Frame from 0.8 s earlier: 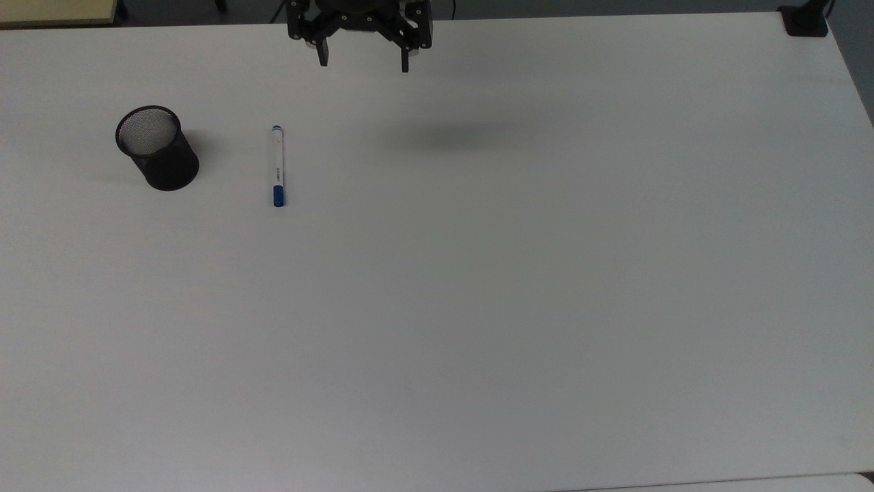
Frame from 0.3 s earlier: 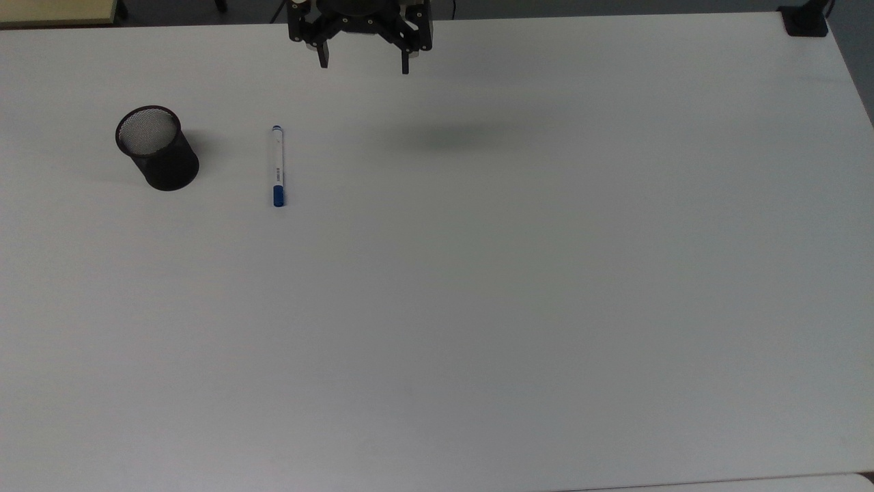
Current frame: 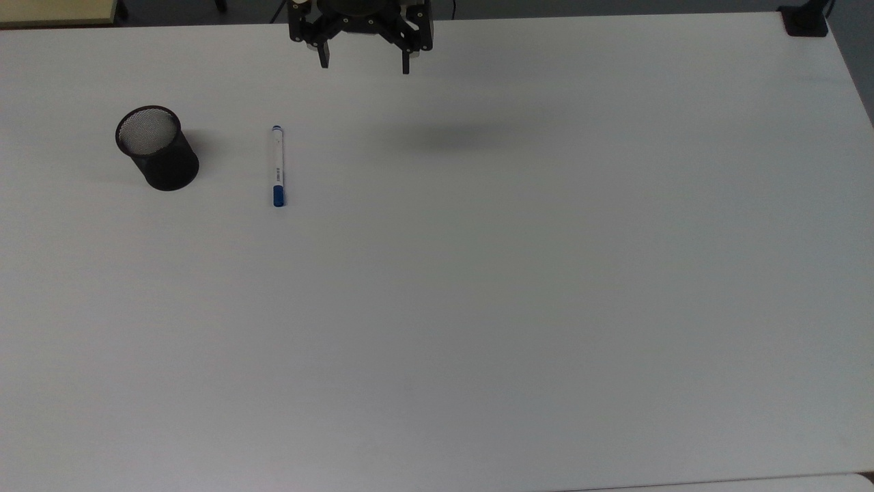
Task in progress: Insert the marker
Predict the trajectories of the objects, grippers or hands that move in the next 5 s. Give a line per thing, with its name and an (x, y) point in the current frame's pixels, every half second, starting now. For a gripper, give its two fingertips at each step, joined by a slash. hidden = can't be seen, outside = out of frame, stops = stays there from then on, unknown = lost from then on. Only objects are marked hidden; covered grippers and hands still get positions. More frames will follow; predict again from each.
white marker with blue cap: (277, 167) (277, 167) (277, 167) (277, 167) (277, 167) (277, 167) (277, 168) (266, 169) (187, 144) (135, 136) (126, 142)
gripper: (328, 62)/(402, 67) (308, 63)/(382, 69) (254, 110)/(324, 114) (242, 164)/(300, 168) (253, 180)/(290, 181) (267, 185)/(286, 185) (271, 193)/(281, 194) (262, 198)/(273, 199) (172, 164)/(184, 167) (100, 152)/(113, 156) (105, 159)/(117, 163)

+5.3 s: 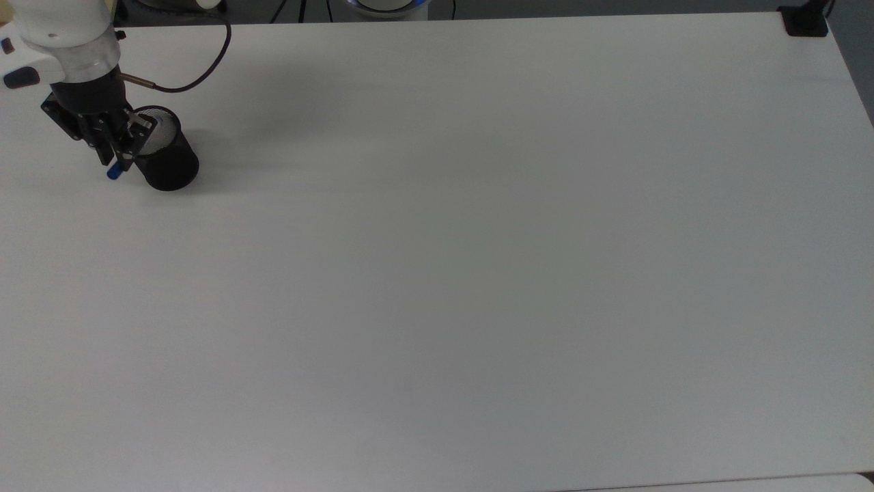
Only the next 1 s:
white marker with blue cap: (137, 148) (158, 154) (161, 154)
gripper: (110, 161)/(127, 166) (157, 160)/(225, 171) (275, 120)/(347, 127)

